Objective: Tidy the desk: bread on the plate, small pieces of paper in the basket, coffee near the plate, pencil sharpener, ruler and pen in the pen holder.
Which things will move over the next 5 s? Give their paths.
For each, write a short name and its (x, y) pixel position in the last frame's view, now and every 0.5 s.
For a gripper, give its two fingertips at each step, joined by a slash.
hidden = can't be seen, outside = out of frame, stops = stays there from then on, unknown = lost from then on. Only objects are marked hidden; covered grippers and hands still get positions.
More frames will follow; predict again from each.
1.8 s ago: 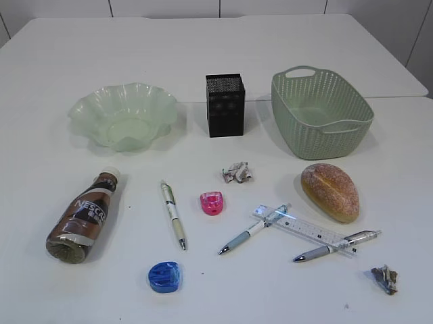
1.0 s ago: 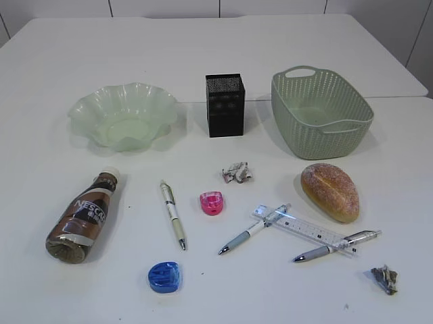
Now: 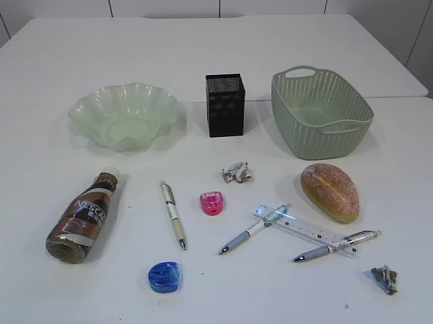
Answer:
robot's right gripper: outside outside outside outside outside outside outside outside (400, 138)/outside (355, 134)/(387, 131) (326, 166)/(361, 158)

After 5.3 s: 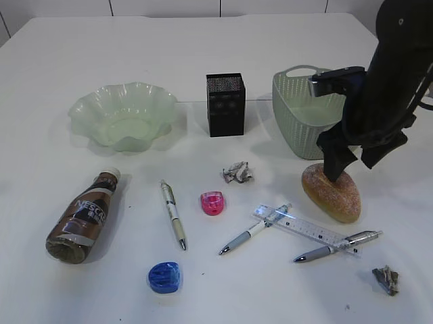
sugar-dusted bread roll: (330, 192) (330, 192) (320, 194) (319, 191) (313, 190) (313, 192) (313, 182) (283, 162) (253, 141) (230, 114) (239, 68)
robot's left gripper: outside outside outside outside outside outside outside outside outside outside/(4, 10) outside
robot's right gripper: (329, 176)/(362, 165) (326, 186)/(359, 174) (315, 204)/(344, 188) (317, 214)/(346, 197) (309, 208)/(330, 198) (312, 208)/(327, 201) (311, 199)/(327, 192) (309, 176)/(326, 170) (263, 158)/(278, 154) (226, 129)/(236, 128) (234, 92)/(241, 95)

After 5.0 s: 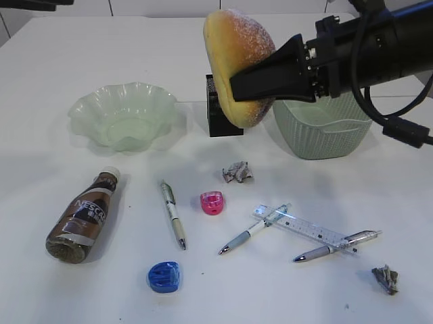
sugar-dusted bread roll: (239, 68) (239, 58) (239, 51) (231, 54) (222, 57) stops
robot's left gripper: outside outside (114, 23)/(126, 7) (157, 25)/outside (177, 31)/outside (189, 39)/(199, 3) (223, 42)/(236, 8) (228, 35)/(235, 16) stops
robot's right gripper: (234, 92)/(241, 95) (231, 83)/(239, 87) (230, 76)/(237, 81) (224, 76)/(231, 81) (213, 80)/(221, 85) (210, 80)/(218, 86) (210, 79)/(218, 85) (210, 76)/(218, 83) (209, 74)/(217, 81) (207, 78)/(222, 90) (206, 73)/(221, 88)

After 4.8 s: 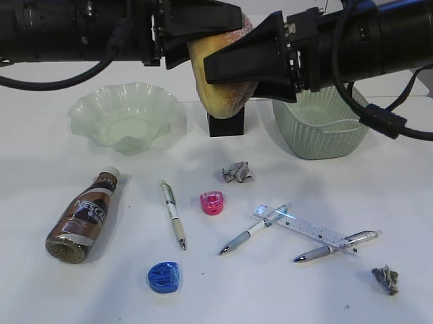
sugar-dusted bread roll: (222, 57) (221, 58) (222, 59) (225, 59) (225, 59) (224, 59) (220, 59) (214, 57) (214, 59) (207, 60) (201, 60)
robot's left gripper: (229, 34)/(235, 19) (229, 35)/(235, 20) (228, 36)/(235, 21) (231, 36)/(237, 20) (231, 35)/(237, 20) (231, 36)/(237, 20) (230, 36)/(236, 20) (224, 35)/(229, 19) (225, 38)/(229, 22) (222, 39)/(227, 23) (211, 42)/(216, 27)
robot's right gripper: (206, 74)/(222, 89) (205, 75)/(223, 94) (206, 75)/(224, 95) (211, 80)/(229, 96) (211, 80)/(229, 96) (211, 81)/(229, 97) (211, 79)/(230, 99) (212, 82)/(230, 102) (235, 75)/(250, 94) (249, 83)/(265, 96) (287, 137)/(305, 132)

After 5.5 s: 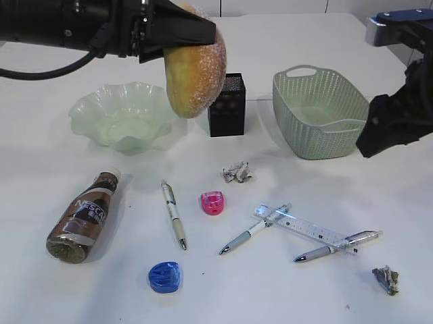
sugar-dusted bread roll: (195, 61) (156, 57) (118, 51) (105, 53) (106, 74) (106, 89) (106, 89) (107, 92) (110, 91) (118, 95) (129, 101)
robot's left gripper: (203, 41)/(211, 33) (163, 41)/(175, 40) (117, 37)/(132, 41) (102, 34)/(118, 36) (99, 58)/(115, 60) (102, 73)/(117, 75) (97, 72)/(119, 74) (93, 75)/(121, 75) (95, 75)/(123, 73) (94, 77)/(127, 74) (104, 73)/(137, 75)
robot's right gripper: (362, 152)/(396, 140) (392, 136)/(432, 123) (396, 136)/outside (401, 144)/outside (404, 148)/outside (404, 148)/outside (405, 148)/outside (404, 148)/outside (404, 149)/outside (403, 150)/outside (404, 154)/outside

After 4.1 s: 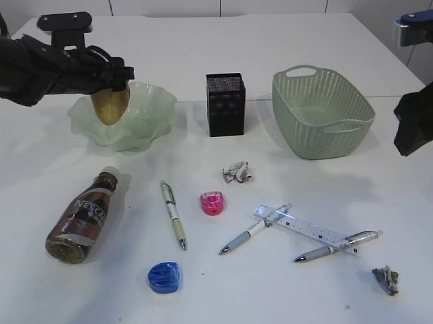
sugar-dusted bread roll: (110, 91) (121, 97) (131, 103) stops
robot's left gripper: (95, 76)/(124, 73) (94, 77)/(127, 74) (109, 73)/(142, 78) (120, 52)/(152, 60) (149, 58)/(178, 64) (156, 91)/(176, 97) (150, 96)/(167, 101) (148, 105)/(164, 110) stops
robot's right gripper: (404, 149)/outside (404, 151)/outside (406, 158)/outside (411, 169)/outside (392, 173)/outside (364, 182)/(407, 174) (392, 237)/outside (387, 264)/(431, 253) (371, 262)/(412, 252) (372, 278)/(408, 267) (372, 276)/(407, 265)

